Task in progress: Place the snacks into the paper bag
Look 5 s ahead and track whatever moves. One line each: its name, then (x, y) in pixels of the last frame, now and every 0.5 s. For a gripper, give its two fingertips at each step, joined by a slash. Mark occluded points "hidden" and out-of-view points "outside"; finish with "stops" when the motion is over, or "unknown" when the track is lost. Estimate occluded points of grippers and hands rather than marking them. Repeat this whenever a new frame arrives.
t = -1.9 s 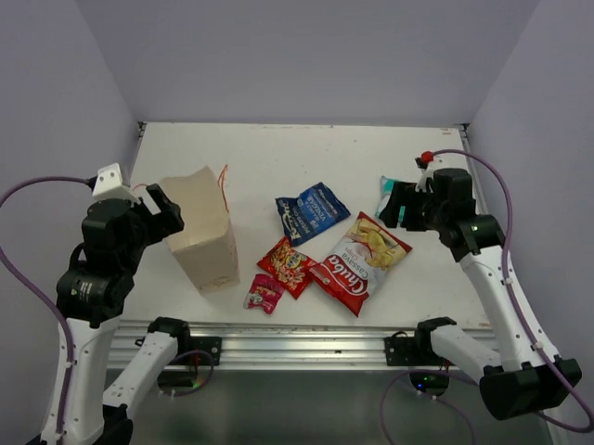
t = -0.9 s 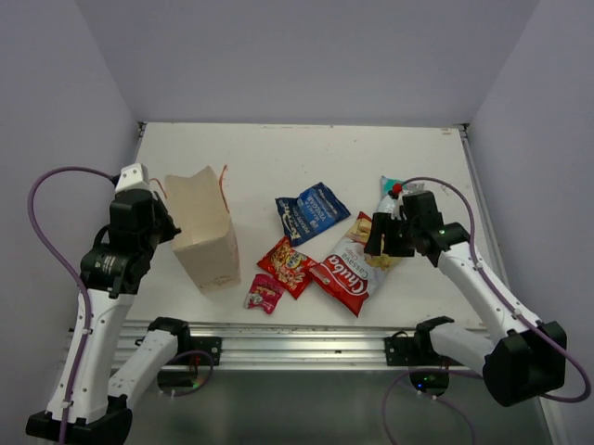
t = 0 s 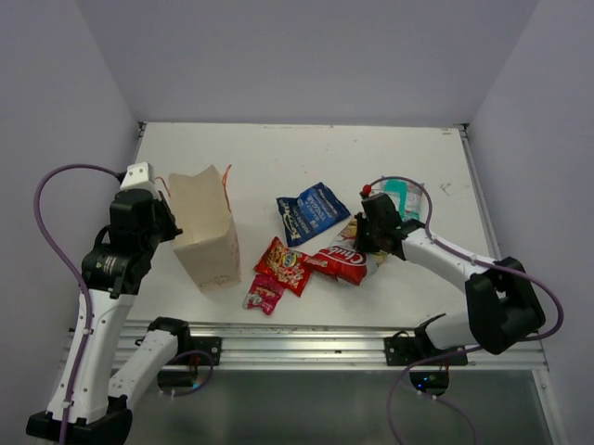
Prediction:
paper bag: (206, 229) (207, 229) (217, 230) (221, 232) (226, 232) (227, 232) (214, 232) (214, 232) (221, 232) stops
large red and white chips bag: (351, 253) (340, 216) (239, 190) (194, 194) (206, 217) (214, 229) (208, 213) (210, 214) (219, 216) (222, 231) (222, 231)
robot's left gripper: (172, 216)/(172, 216) (176, 216)/(176, 216) (192, 213)/(192, 213) (194, 214)/(194, 214) (192, 216)/(192, 216) stops
robot's right gripper: (356, 246)/(356, 246) (351, 208)/(351, 208) (250, 170)/(250, 170) (190, 172)/(190, 172) (211, 209)/(211, 209) (225, 217)/(225, 217) (207, 192)/(207, 192) (197, 194)/(209, 195) (190, 168)/(227, 163) (231, 146)/(271, 141) (301, 200)/(333, 197)

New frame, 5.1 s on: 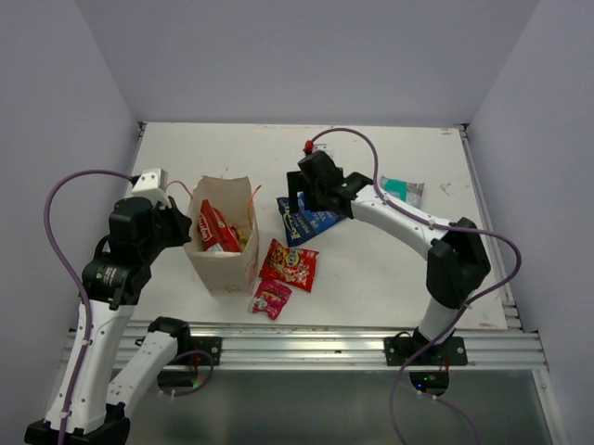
blue snack bag: (311, 213) (310, 215) (280, 185) (235, 139) (232, 177) (239, 216) (252, 231) stops
red-orange snack packet: (289, 265) (289, 265) (289, 265) (289, 265) (289, 265) (289, 265) (290, 265) (289, 265) (288, 266) (287, 269) (290, 182)
robot's right gripper: (294, 205)/(326, 201) (270, 210)/(298, 205) (286, 220)/(286, 220) (253, 138)/(253, 138) (215, 161)/(215, 161) (223, 198)/(223, 198) (243, 181)/(272, 169) (305, 264)/(331, 256) (288, 263)/(312, 257) (306, 260)/(306, 260) (304, 178)/(304, 178)

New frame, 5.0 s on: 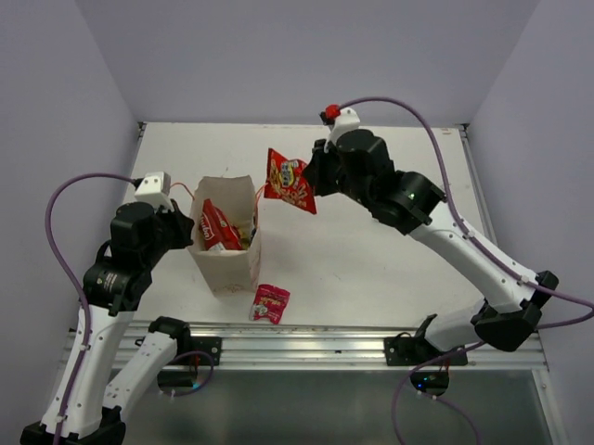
large red and white chips bag: (223, 230) (223, 230) (223, 230) (223, 230) (222, 230) (219, 231) (212, 235) stops
red-orange snack packet: (291, 181) (244, 146) (245, 199) (244, 203) (245, 226) (243, 229) (237, 234) (237, 235) (238, 235) (239, 236) hidden
teal and white snack packet: hidden (400, 200) (400, 200) (400, 200) (400, 200) (400, 200) (399, 201) (390, 206) (244, 175) (211, 227) (218, 230)
robot's left gripper: (192, 220)/(192, 220) (192, 221)/(192, 221) (192, 221)/(192, 221) (192, 221)/(192, 221) (191, 222)/(191, 222) (188, 222)/(188, 222) (179, 226)/(179, 226) (179, 226)/(179, 226) (182, 227)/(182, 227) (183, 229)/(183, 229) (185, 231)/(185, 231)
robot's right gripper: (304, 171)/(304, 171) (229, 148)/(229, 148) (251, 192)/(251, 192) (250, 188)/(250, 188) (233, 186)/(267, 164) (362, 167)/(394, 167) (375, 191)/(402, 193) (388, 199)/(388, 199) (251, 160)/(251, 160) (209, 218)/(209, 218) (229, 213)/(229, 213)

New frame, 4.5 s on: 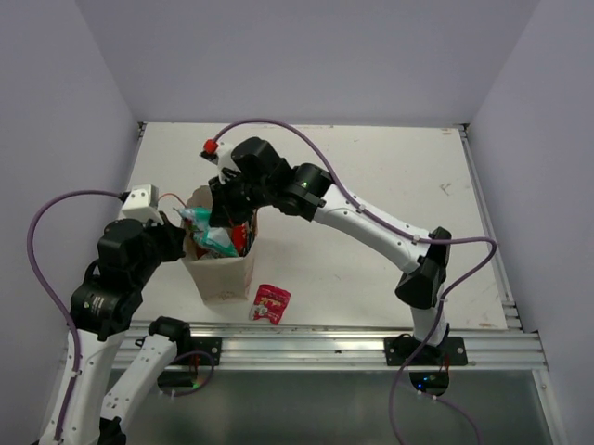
blue snack bag: (250, 233) (252, 232) (253, 231) (249, 228) (248, 226) (245, 221) (247, 224) hidden hidden hidden hidden
teal and white snack packet: (210, 231) (218, 230) (225, 229) (221, 228) (220, 228) (217, 227) (219, 229) (217, 230) hidden (217, 230) (217, 230)
small pink snack pouch: (269, 304) (269, 304) (269, 304) (269, 304) (269, 305) (270, 309) hidden (228, 207) (230, 247) (235, 246) (235, 246)
robot's right gripper: (212, 222)/(212, 222) (229, 213)/(231, 212) (249, 204)/(273, 186) (310, 297)/(328, 281) (264, 310)/(279, 292) (262, 321)/(274, 305) (288, 304)/(291, 300) (220, 217)/(225, 212) (205, 226)/(234, 196) (240, 213)/(277, 189) (244, 224)/(271, 208)

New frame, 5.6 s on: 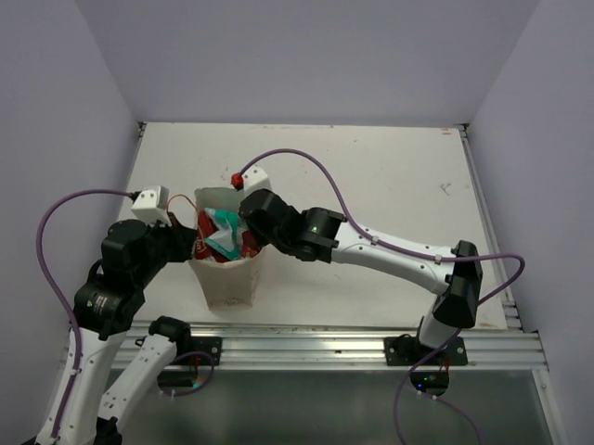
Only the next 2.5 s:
paper bag: (227, 248) (264, 245) (291, 247) (299, 248) stops
large red and white chips bag: (213, 240) (249, 236) (280, 240) (286, 240) stops
teal and white snack packet: (225, 234) (260, 230) (290, 233) (299, 234) stops
small pink snack pouch: (250, 244) (282, 241) (312, 248) (321, 249) stops
robot's left gripper: (196, 230)/(196, 230) (225, 216)/(225, 216) (271, 237)/(271, 237) (258, 220)/(275, 225) (204, 173)/(230, 173) (182, 184)/(219, 179)
robot's right gripper: (256, 222)/(256, 222) (299, 207)/(299, 207) (316, 218)/(316, 218) (309, 223)/(340, 212) (361, 191)/(405, 190) (386, 221)/(428, 226)

